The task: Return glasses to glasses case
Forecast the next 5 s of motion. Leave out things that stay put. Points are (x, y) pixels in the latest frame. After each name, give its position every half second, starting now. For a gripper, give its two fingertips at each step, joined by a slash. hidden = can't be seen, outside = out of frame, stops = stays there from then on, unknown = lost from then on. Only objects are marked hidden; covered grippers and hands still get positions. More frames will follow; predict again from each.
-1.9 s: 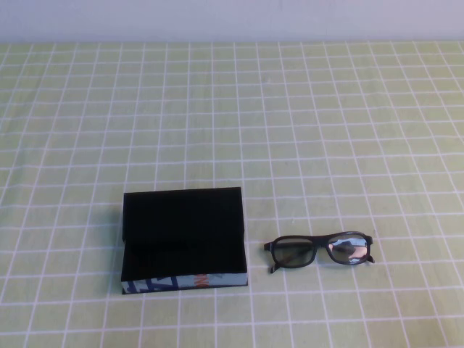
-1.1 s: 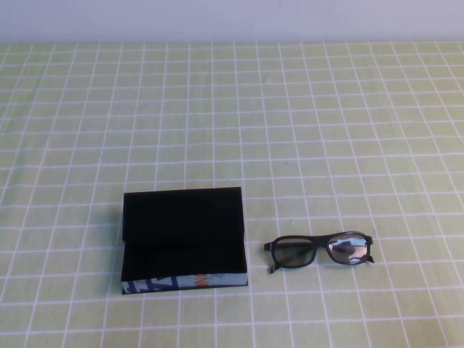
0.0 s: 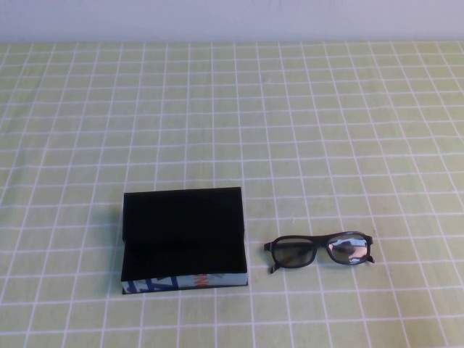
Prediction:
black-framed glasses: (320, 251) (320, 251) (320, 251) (320, 251) (320, 251) (320, 251) (319, 251) (319, 250) (318, 250) (314, 237) (276, 215)
robot's right gripper: outside outside outside outside (376, 87)/(376, 87) (339, 143)/(339, 143) (314, 196)/(318, 179) (324, 245)/(325, 228) (321, 254)/(323, 237) (317, 246)/(317, 242) (285, 226)/(285, 221)

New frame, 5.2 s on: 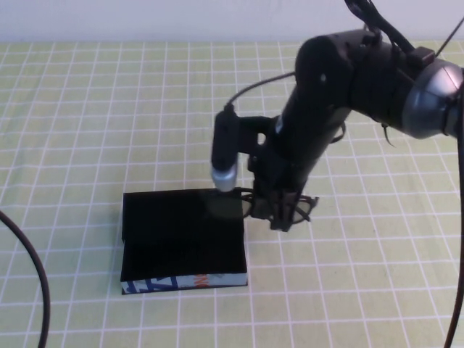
black-framed glasses: (261, 207) (178, 239) (178, 249) (182, 254) (185, 259) (186, 260) (185, 260) (184, 259) (184, 259) hidden hidden
black glasses case with printed side: (184, 240) (184, 240) (184, 240) (184, 240) (184, 240) (184, 240) (185, 239) (184, 238) (183, 251) (182, 260) (182, 260)
robot's left gripper: outside outside outside outside (112, 279)/(112, 279) (156, 319)/(156, 319) (168, 291)/(168, 291) (164, 289)/(164, 289) (163, 288)/(163, 288) (186, 287)/(186, 287) (18, 232)/(18, 232)
robot's right gripper: (258, 213)/(258, 208) (178, 241)/(178, 236) (175, 248)/(176, 238) (177, 216)/(179, 209) (221, 127)/(221, 127) (224, 155)/(224, 154) (223, 181)/(223, 181) (206, 184)/(206, 184) (168, 222)/(168, 222) (172, 248)/(172, 248) (244, 127)/(244, 127)

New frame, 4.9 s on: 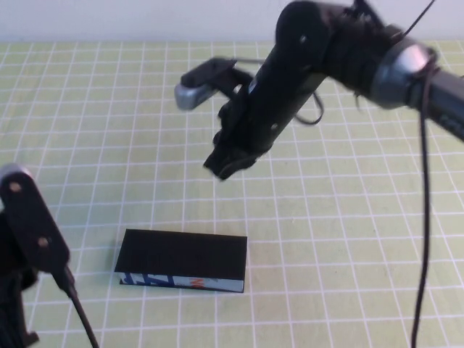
robot's left gripper: (54, 266)/(54, 267) outside (56, 267)/(56, 267) (55, 263)/(55, 263) (52, 265)/(52, 266) outside outside stops
robot's right gripper: (215, 175)/(215, 175) (363, 24)/(364, 24) outside outside outside outside outside outside outside outside outside

